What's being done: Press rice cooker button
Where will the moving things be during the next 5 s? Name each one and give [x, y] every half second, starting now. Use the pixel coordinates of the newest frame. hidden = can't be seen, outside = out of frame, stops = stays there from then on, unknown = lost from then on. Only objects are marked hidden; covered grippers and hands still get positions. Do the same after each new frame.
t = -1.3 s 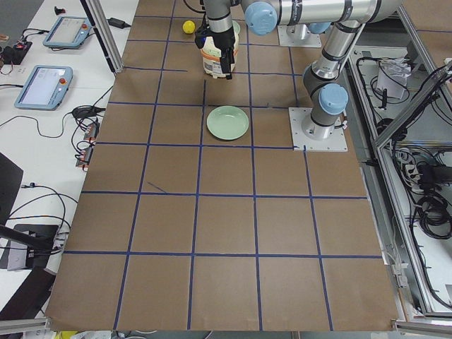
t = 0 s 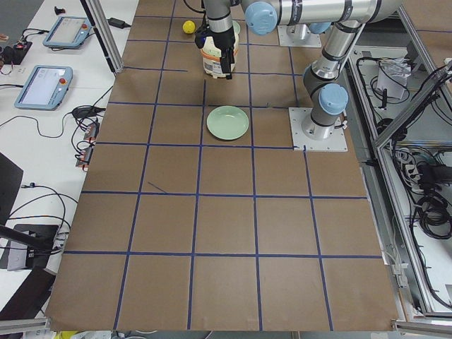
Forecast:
white rice cooker lid: [218, 43] [218, 43] [218, 43] [218, 43] [218, 43] [218, 43] [218, 43] [218, 43] [220, 36] [217, 33] [212, 31]

